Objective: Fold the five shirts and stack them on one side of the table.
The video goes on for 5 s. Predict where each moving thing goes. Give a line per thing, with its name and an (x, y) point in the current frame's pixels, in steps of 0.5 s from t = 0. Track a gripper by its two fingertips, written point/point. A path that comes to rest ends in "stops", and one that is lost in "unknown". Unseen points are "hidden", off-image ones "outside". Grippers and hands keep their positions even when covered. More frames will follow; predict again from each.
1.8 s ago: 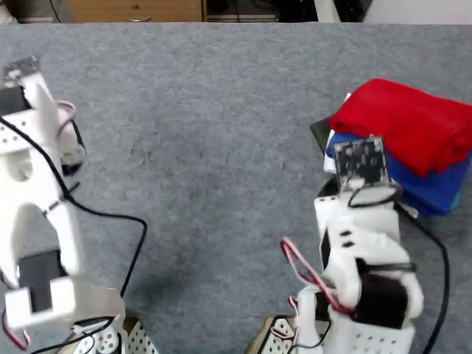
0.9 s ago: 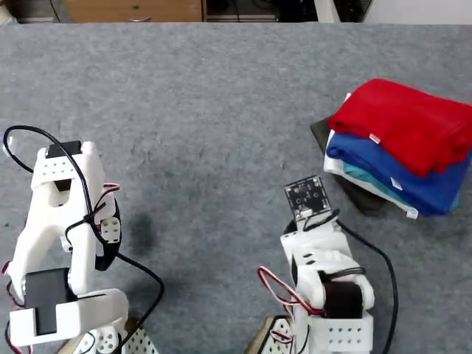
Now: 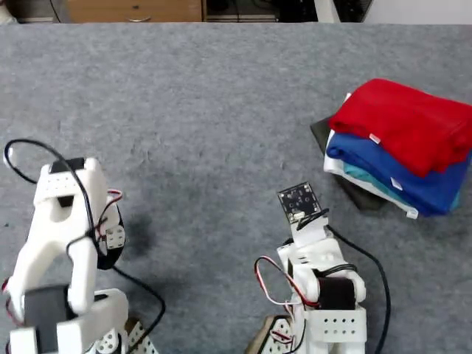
left gripper: (98, 271)/(105, 269) (111, 267)/(119, 263) (114, 275)/(122, 271) (115, 279)/(123, 274) stops

